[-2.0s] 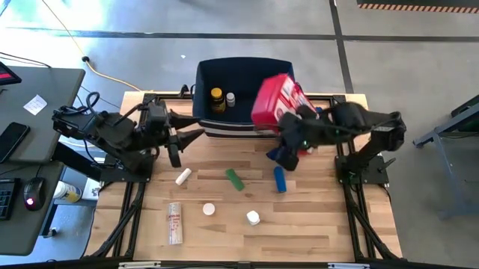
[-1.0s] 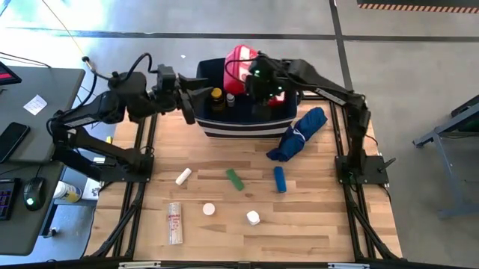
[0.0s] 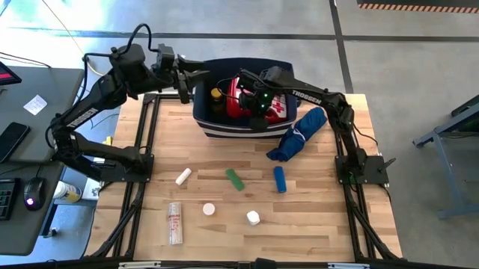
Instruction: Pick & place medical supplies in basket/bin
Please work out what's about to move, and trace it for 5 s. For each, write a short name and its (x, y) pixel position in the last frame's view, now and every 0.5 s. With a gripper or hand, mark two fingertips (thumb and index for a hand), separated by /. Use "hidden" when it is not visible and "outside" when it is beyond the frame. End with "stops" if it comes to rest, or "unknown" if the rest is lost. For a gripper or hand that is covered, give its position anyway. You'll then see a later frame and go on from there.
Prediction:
red first aid kit: (257, 101) (255, 107) stops
robot's right gripper: (254, 119)/(254, 117) (253, 123)/(253, 122) (256, 124)/(256, 122) (258, 121)/(259, 116) (236, 97)/(239, 91) (229, 107)/(231, 102) (239, 115)/(241, 109) (241, 100)/(243, 95) (246, 81)/(251, 80) (248, 88)/(254, 88) (246, 99)/(252, 99)

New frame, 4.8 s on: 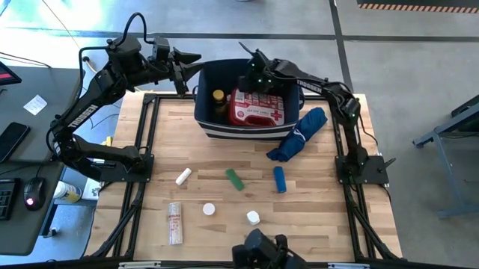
robot's left gripper: (201, 56)/(205, 64) (201, 56)/(205, 65) (201, 57)/(205, 66) (196, 56)/(202, 63) (199, 62)/(205, 68) (223, 82)/(224, 84) (232, 98)/(232, 99) (227, 100)/(227, 101) (224, 109)/(224, 111) (223, 115)/(223, 116) (228, 109)/(228, 111)
robot's right gripper: (246, 92)/(251, 93) (249, 100)/(255, 100) (237, 100)/(242, 99) (224, 104)/(228, 101) (231, 98)/(232, 97) (265, 78)/(265, 78) (276, 85)/(276, 85) (272, 97)/(272, 97) (271, 101)/(271, 101) stops

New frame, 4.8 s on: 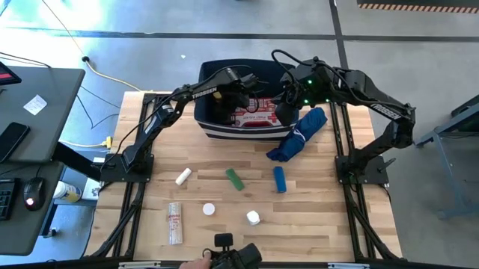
robot's left gripper: (227, 111)/(227, 113) (225, 108)/(225, 110) (225, 98)/(226, 107) (228, 90)/(231, 97) (215, 104)/(217, 107) (189, 142)/(191, 143) (171, 159)/(180, 166) (174, 171)/(183, 178) (176, 176)/(184, 182) (177, 174)/(185, 181) (181, 179)/(184, 181)
robot's right gripper: (271, 101)/(271, 101) (271, 101)/(271, 100) (271, 100)/(272, 100) (290, 107)/(291, 106) (297, 113)/(298, 112) (303, 122)/(304, 120) (303, 120)/(304, 118) stops

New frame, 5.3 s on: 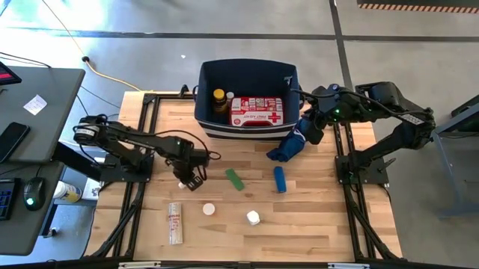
white gauze roll: (186, 180) (218, 130) (227, 99) (224, 90) (231, 87) hidden hidden hidden hidden hidden hidden
robot's left gripper: (186, 182)/(187, 184) (224, 144)/(225, 146) (220, 100)/(223, 101) (221, 91)/(224, 92) (224, 90)/(226, 93) (226, 104)/(227, 107) (221, 108)/(221, 111) (216, 108)/(216, 114) (216, 100)/(217, 112) (219, 90)/(222, 100) (212, 89)/(216, 96)
robot's right gripper: (302, 116)/(303, 114) (301, 116)/(303, 113) (298, 112)/(299, 110) (297, 110)/(298, 109) (296, 108)/(298, 107) (296, 109)/(298, 107) (296, 109)/(297, 108) (296, 109)/(298, 108) (297, 108)/(298, 106) (298, 109)/(299, 107) (292, 116)/(294, 114)

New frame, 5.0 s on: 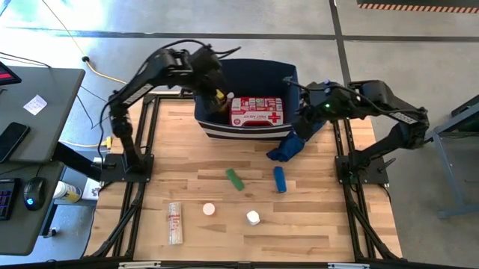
robot's left gripper: (212, 89)/(216, 96) (206, 104)/(209, 108) (210, 142)/(210, 144) (212, 175)/(214, 182) (210, 189)/(213, 205) (206, 196)/(211, 215) (207, 196)/(212, 215) (207, 197)/(212, 216) (206, 198)/(211, 217) stops
robot's right gripper: (292, 116)/(294, 114) (285, 132)/(286, 129) (286, 144)/(288, 142) (291, 163)/(292, 160) (294, 170)/(295, 167) (299, 174)/(300, 170) (300, 175)/(301, 171) (299, 171)/(300, 168) stops

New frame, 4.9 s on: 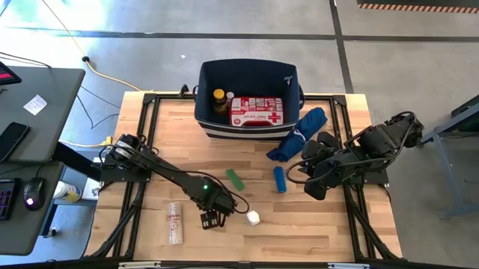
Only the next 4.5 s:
pill bottle with round white cap: (209, 209) hidden hidden hidden (232, 94) (227, 95) (225, 105) hidden hidden hidden
human hand: outside outside outside outside outside (187, 268)/(180, 260) (193, 268)/(187, 259) (198, 266)/(192, 255) stops
robot's left gripper: (206, 201)/(209, 215) (205, 205)/(207, 218) (218, 191)/(220, 204) (236, 142)/(238, 156) (232, 97)/(235, 110) (218, 86)/(221, 98) (220, 102)/(222, 112) (222, 107)/(224, 117) (222, 112)/(224, 118) (221, 111)/(223, 120)
robot's right gripper: (300, 170)/(301, 167) (299, 169)/(300, 166) (299, 169)/(300, 166) (299, 167)/(300, 164) (297, 160)/(298, 157) (293, 144)/(294, 141) (289, 136)/(291, 134) stops

